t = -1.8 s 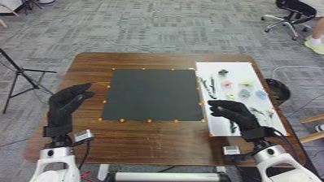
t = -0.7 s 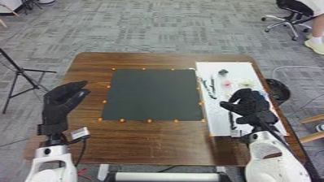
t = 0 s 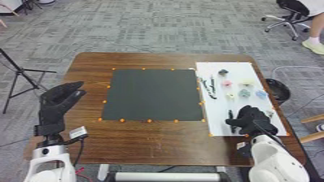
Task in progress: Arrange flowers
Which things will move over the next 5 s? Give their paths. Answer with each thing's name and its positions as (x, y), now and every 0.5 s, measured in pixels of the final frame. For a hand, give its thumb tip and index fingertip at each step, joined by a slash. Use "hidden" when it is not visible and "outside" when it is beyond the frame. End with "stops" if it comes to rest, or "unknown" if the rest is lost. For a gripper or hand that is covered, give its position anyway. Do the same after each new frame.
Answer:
dark green leafy stem: (232, 122) (229, 121) (223, 123) (223, 124) (223, 125) (222, 126) (221, 126) (219, 126) stops
right robot hand: (226, 121)/(237, 118) (227, 126)/(232, 121) (225, 125)/(227, 120) (224, 126)/(226, 121) (223, 127)/(225, 122) (222, 128)/(225, 123) (219, 126)/(221, 122) (215, 108)/(217, 104) (218, 118)/(221, 112) (221, 130)/(225, 122) (225, 130)/(227, 124)

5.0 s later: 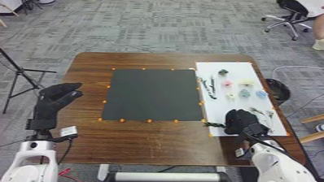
dark green leafy stem: (217, 125) (218, 125) (218, 124) (218, 124) (217, 121) (211, 111) (192, 106) (165, 104) (137, 102) (126, 102) (124, 102)
left robot hand: (83, 94)/(82, 84) (83, 94)/(83, 84) (84, 94)/(84, 84) (85, 94)/(85, 84) (85, 93)/(84, 84) (82, 92)/(82, 83) (81, 91)/(80, 82) (81, 89)/(80, 81) (81, 88)/(80, 80) (81, 85)/(81, 77) (81, 81)/(81, 73)
right robot hand: (225, 130)/(227, 124) (224, 130)/(225, 121) (223, 128)/(225, 121) (223, 125)/(224, 120) (222, 123)/(223, 118) (215, 114)/(217, 110) (197, 110)/(198, 106) (170, 108)/(171, 105) (143, 107)/(144, 103) (131, 107)/(132, 104) (129, 109)/(129, 105)

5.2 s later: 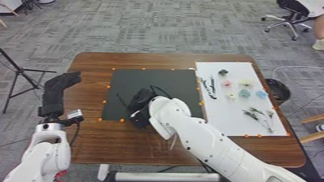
dark green leafy stem: (124, 102) (123, 103) (123, 104) (123, 110) (122, 112) (122, 113) (122, 113) (122, 112) stops
left robot hand: (81, 79)/(81, 72) (80, 91)/(78, 84) (79, 95)/(76, 87) (78, 96)/(75, 88) (77, 97)/(73, 89) (76, 98)/(72, 90) (76, 97)/(72, 90) (78, 96)/(74, 88) (80, 95)/(76, 86) stops
right robot hand: (128, 110)/(128, 106) (127, 111)/(128, 106) (127, 112)/(126, 107) (126, 108)/(124, 103) (125, 102)/(122, 97) (132, 90)/(132, 81) (121, 123)/(118, 116) (116, 133)/(110, 127) (118, 125)/(111, 116) (116, 125)/(109, 116) (126, 122)/(121, 114)

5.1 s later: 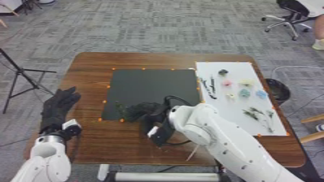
right robot hand: (128, 121)/(123, 113) (127, 122)/(121, 112) (122, 124)/(117, 115) (125, 122)/(120, 112) (120, 132)/(115, 125) (115, 132)/(110, 125) (116, 126)/(110, 118) (114, 125)/(107, 116) (163, 113)/(161, 105) (248, 92)/(254, 84) (270, 114)/(279, 108)

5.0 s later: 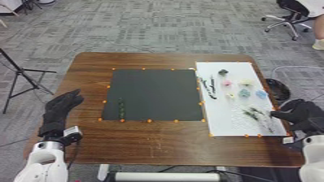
branched green sprig: (260, 119) (260, 119) (259, 118) (221, 111) (182, 104) (157, 100) (141, 97) (145, 89) (146, 89) (150, 102) (148, 104)
left robot hand: (83, 98)/(80, 89) (85, 97)/(83, 89) (87, 97)/(84, 89) (87, 96)/(84, 88) (87, 95)/(84, 87) (89, 95)/(87, 86) (93, 95)/(91, 86) (95, 95)/(94, 86) (96, 95)/(95, 87) stops
right robot hand: (270, 114)/(279, 108) (261, 121)/(270, 117) (260, 123)/(263, 119) (223, 116)/(225, 111) (186, 108)/(188, 102) (161, 104)/(163, 98) (144, 102)/(146, 97) (148, 93)/(150, 89) (150, 94)/(153, 90) (153, 106)/(154, 101) (149, 108)/(152, 103)

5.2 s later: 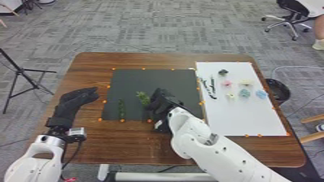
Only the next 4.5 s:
right robot hand: (146, 108)/(151, 103) (142, 103)/(150, 97) (137, 105)/(145, 99) (132, 113)/(138, 105) (132, 111)/(138, 104) (133, 106)/(139, 99) (144, 91)/(150, 87) (215, 69)/(224, 62) (214, 75)/(225, 67) (204, 83)/(215, 74)

